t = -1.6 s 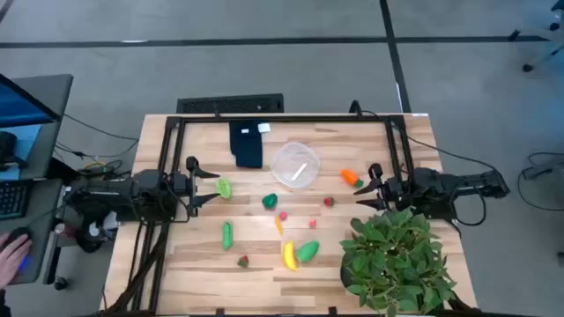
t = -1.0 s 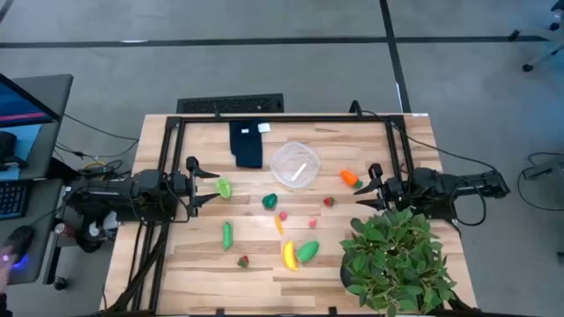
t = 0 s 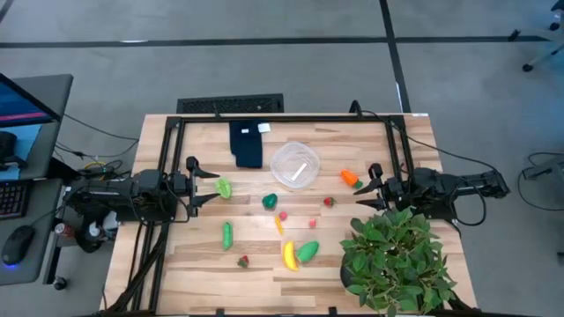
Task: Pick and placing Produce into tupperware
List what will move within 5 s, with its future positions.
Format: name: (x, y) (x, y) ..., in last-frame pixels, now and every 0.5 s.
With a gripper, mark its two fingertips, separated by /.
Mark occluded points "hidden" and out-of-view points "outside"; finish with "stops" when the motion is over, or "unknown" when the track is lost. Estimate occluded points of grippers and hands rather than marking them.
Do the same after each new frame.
robot's left gripper: (221, 177)/(221, 194) (221, 177)/(221, 194) (221, 177)/(221, 194) (221, 178)/(221, 193) (221, 178)/(220, 194) (221, 180)/(220, 194) (221, 177)/(220, 192) (219, 170)/(221, 186) (218, 167)/(221, 183) (219, 166)/(224, 181) (218, 163)/(223, 177)
robot's right gripper: (356, 201)/(354, 194) (356, 201)/(354, 194) (356, 201)/(354, 194) (356, 201)/(354, 194) (356, 201)/(354, 194) (358, 198)/(355, 193) (358, 195)/(356, 189) (357, 187)/(355, 181) (352, 184)/(352, 178) (357, 168)/(360, 164) (347, 171)/(353, 162)

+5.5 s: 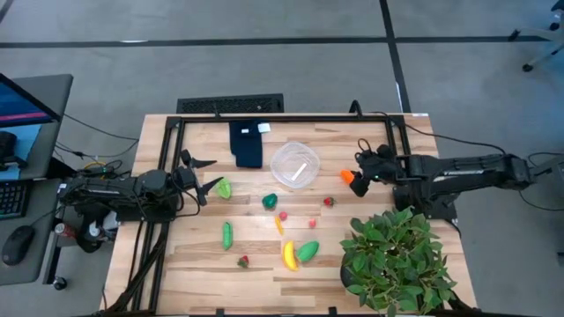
orange toy carrot: (352, 178) (352, 178) (352, 178) hidden hidden hidden hidden (350, 177) (343, 169) (329, 162) (314, 156)
robot's right gripper: (351, 171)/(359, 162) (350, 176)/(358, 166) (347, 178)/(355, 169) (348, 183)/(356, 174) (347, 184)/(354, 176) (347, 183)/(353, 176) (347, 183)/(353, 176) (346, 182)/(352, 176) (340, 175)/(345, 167) (325, 164)/(330, 155) (309, 160)/(313, 151)

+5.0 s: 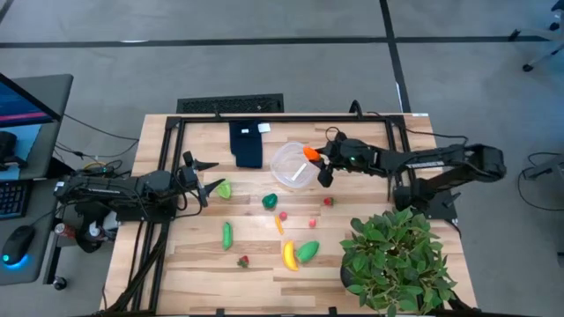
robot's left gripper: (220, 165)/(225, 179) (220, 165)/(225, 179) (220, 165)/(225, 179) (220, 165)/(225, 179) (220, 165)/(225, 179) (220, 165)/(225, 179) (220, 165)/(225, 179) (220, 165)/(225, 180) (226, 178)/(228, 193) (220, 174)/(224, 188) (213, 174)/(221, 182)
robot's right gripper: (309, 160)/(313, 151) (299, 158)/(303, 150) (299, 156)/(304, 148) (302, 157)/(307, 150) (302, 157)/(307, 149) (302, 158)/(307, 149) (309, 166)/(312, 155) (326, 185)/(328, 173) (335, 201)/(336, 189) stops

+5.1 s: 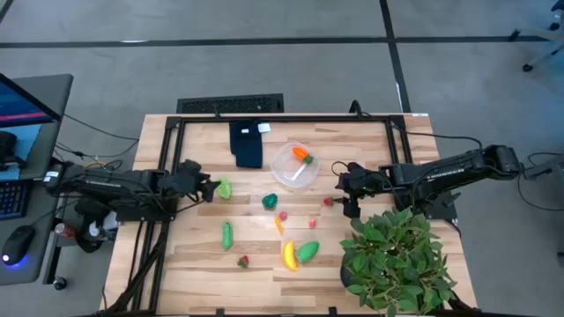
light green toy vegetable: (223, 188) (223, 188) (226, 187) (229, 187) (231, 187) (233, 187) stops
robot's left gripper: (211, 176)/(220, 182) (211, 180)/(221, 186) (216, 181)/(226, 188) (221, 182)/(230, 189) (224, 187)/(229, 199) (218, 183)/(222, 197) (225, 176)/(228, 190) (230, 178)/(231, 192) (232, 178)/(232, 192) (237, 182)/(237, 195) (240, 181)/(240, 195)

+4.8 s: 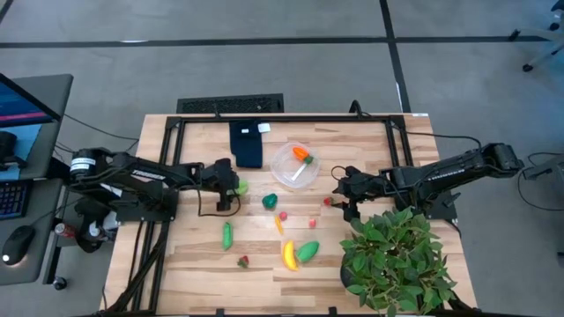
light green toy vegetable: (237, 187) (237, 187) (237, 187) (245, 186) (260, 174) (267, 165) (278, 162) (291, 155) (289, 150) (287, 152) (286, 155)
robot's left gripper: (240, 180)/(240, 194) (240, 182)/(240, 194) (240, 182)/(240, 194) (249, 179)/(250, 192) (265, 166)/(266, 179) (269, 157)/(271, 171) (282, 152)/(284, 166) (294, 148)/(296, 160) (291, 143)/(292, 155) stops

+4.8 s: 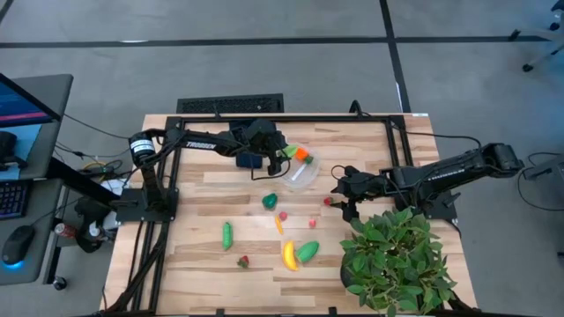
robot's left gripper: (289, 147)/(290, 158) (288, 145)/(290, 157) (290, 146)/(291, 160) (291, 161)/(289, 175) (294, 167)/(288, 180) (285, 174)/(277, 189) (247, 170)/(243, 189) (224, 168)/(222, 187) stops

